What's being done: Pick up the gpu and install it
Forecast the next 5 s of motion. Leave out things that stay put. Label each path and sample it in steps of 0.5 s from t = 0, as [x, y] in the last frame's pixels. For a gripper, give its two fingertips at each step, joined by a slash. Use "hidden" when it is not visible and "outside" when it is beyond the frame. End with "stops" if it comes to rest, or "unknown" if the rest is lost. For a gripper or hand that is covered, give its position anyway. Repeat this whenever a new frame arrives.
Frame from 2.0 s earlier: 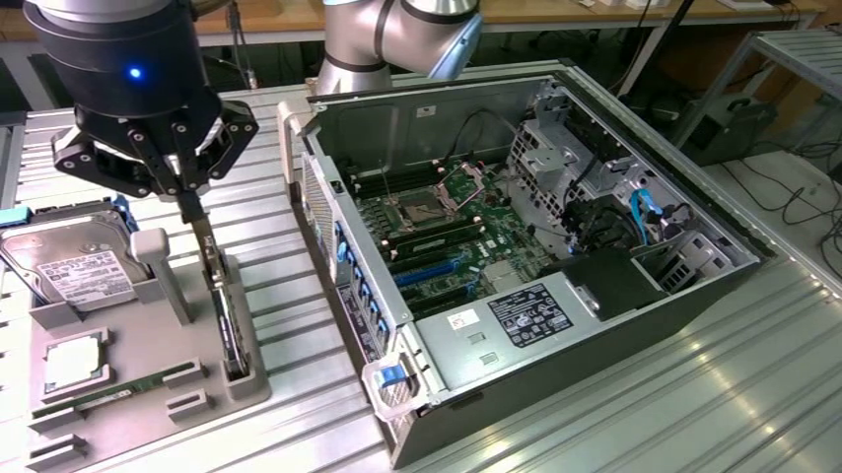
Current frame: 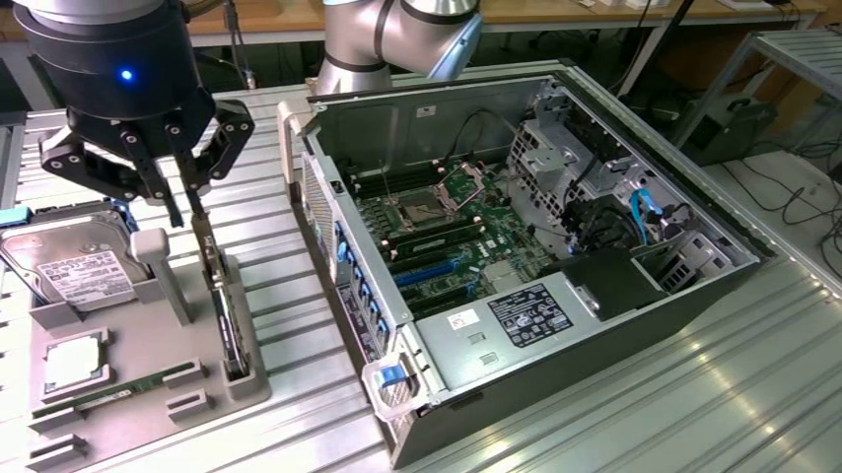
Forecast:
gripper: [190, 216]/[188, 217] [204, 212]/[173, 221] [218, 206]/[156, 223] [219, 206]/[155, 223] [219, 207]/[156, 224] [220, 208]/[156, 224] [220, 209]/[156, 225] [220, 211]/[157, 227] [221, 213]/[158, 230] stops

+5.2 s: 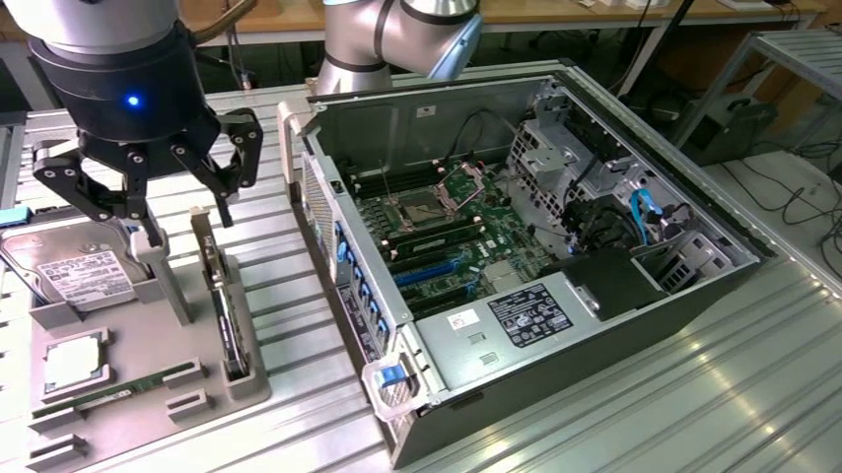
gripper: [223, 221]/[161, 237] [224, 224]/[162, 241] [225, 227]/[163, 243] [225, 229]/[165, 246] [226, 232]/[166, 249] [227, 234]/[167, 251] [228, 237]/[168, 254] [232, 251]/[173, 266] [238, 272]/[182, 287] [242, 289]/[189, 304] [245, 300]/[194, 316]

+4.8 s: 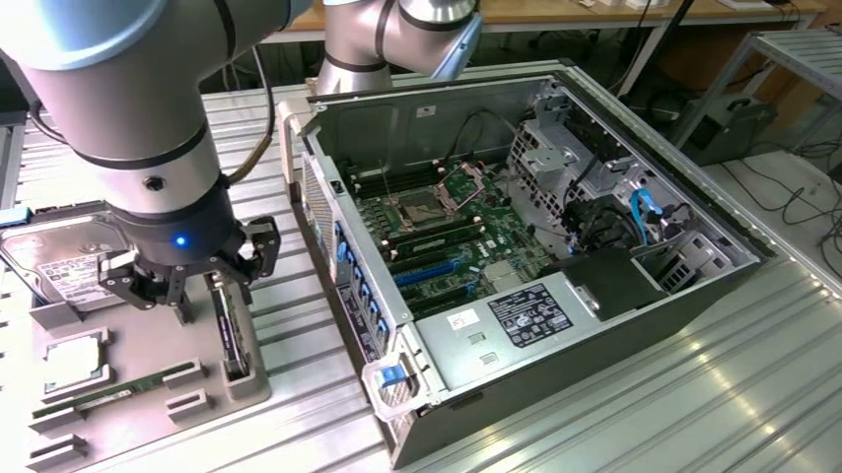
gripper: [245, 298]/[192, 314] [246, 303]/[195, 318] [247, 307]/[197, 322] [248, 310]/[199, 325] [249, 312]/[201, 326] [250, 314]/[201, 327] [249, 314]/[202, 327] [245, 316]/[211, 326] [241, 318]/[216, 325] stops

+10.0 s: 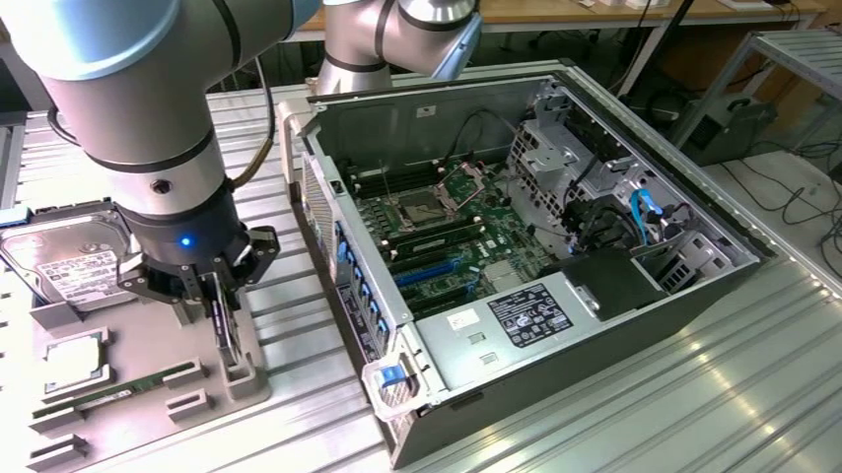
graphics card: [218, 300] [218, 298] [217, 297] [216, 296] [216, 294] [216, 292] [215, 291] [215, 289] stops
gripper: [233, 305]/[215, 310] [232, 303]/[214, 308] [232, 301]/[213, 306] [231, 300]/[213, 305] [231, 298]/[212, 303] [230, 297]/[211, 301] [230, 295]/[211, 300] [229, 294]/[210, 299] stops

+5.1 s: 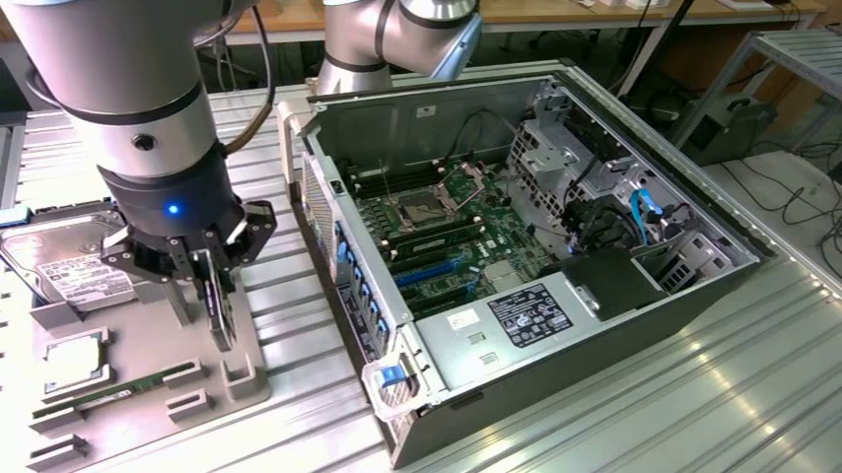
graphics card: [213, 282] [212, 279] [211, 276] [209, 273] [209, 271] [208, 269] [207, 266] [206, 263] [204, 261] stops
gripper: [227, 287]/[208, 292] [227, 284]/[207, 289] [225, 281]/[205, 286] [225, 278]/[204, 283] [224, 276]/[203, 281] [223, 273]/[202, 278] [222, 272]/[202, 277] [221, 269]/[201, 274] [220, 266]/[200, 271] stops

